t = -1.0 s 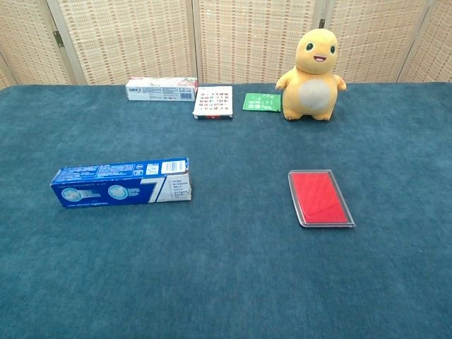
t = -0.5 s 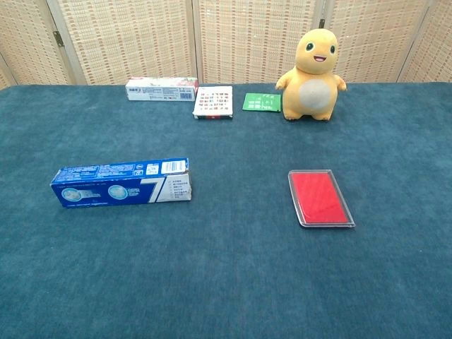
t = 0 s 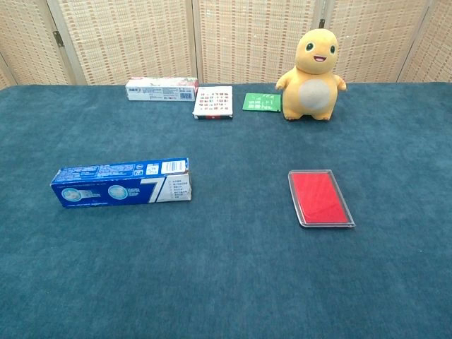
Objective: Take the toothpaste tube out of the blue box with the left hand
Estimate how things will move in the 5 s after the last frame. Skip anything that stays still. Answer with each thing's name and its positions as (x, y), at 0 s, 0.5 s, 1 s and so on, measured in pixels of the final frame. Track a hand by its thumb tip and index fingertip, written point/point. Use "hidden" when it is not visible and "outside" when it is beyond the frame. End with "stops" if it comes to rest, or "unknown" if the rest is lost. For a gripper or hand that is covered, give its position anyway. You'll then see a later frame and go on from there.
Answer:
blue toothpaste box: (123, 183) (123, 183) (123, 183) (123, 183) (124, 182) (128, 180) (122, 163) (90, 116) (48, 50) (72, 72) (116, 135)
left robot hand: outside outside (46, 205)/(62, 168) (60, 199)/(72, 170) (67, 190)/(74, 168) (71, 184)/(76, 161) (62, 156)/(72, 132) (47, 116)/(64, 93) outside (12, 43)/(20, 17) (54, 126)/(59, 100)

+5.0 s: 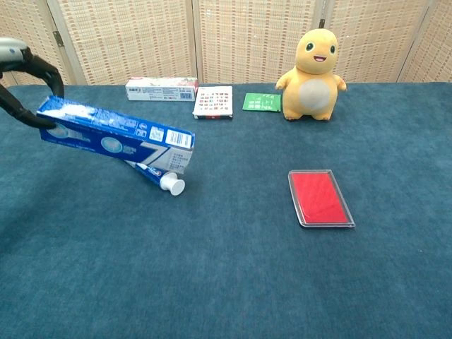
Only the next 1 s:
blue toothpaste box: (116, 135) (120, 180) (112, 205)
left robot hand: (54, 126)/(59, 100) (62, 181)/(95, 117) outside

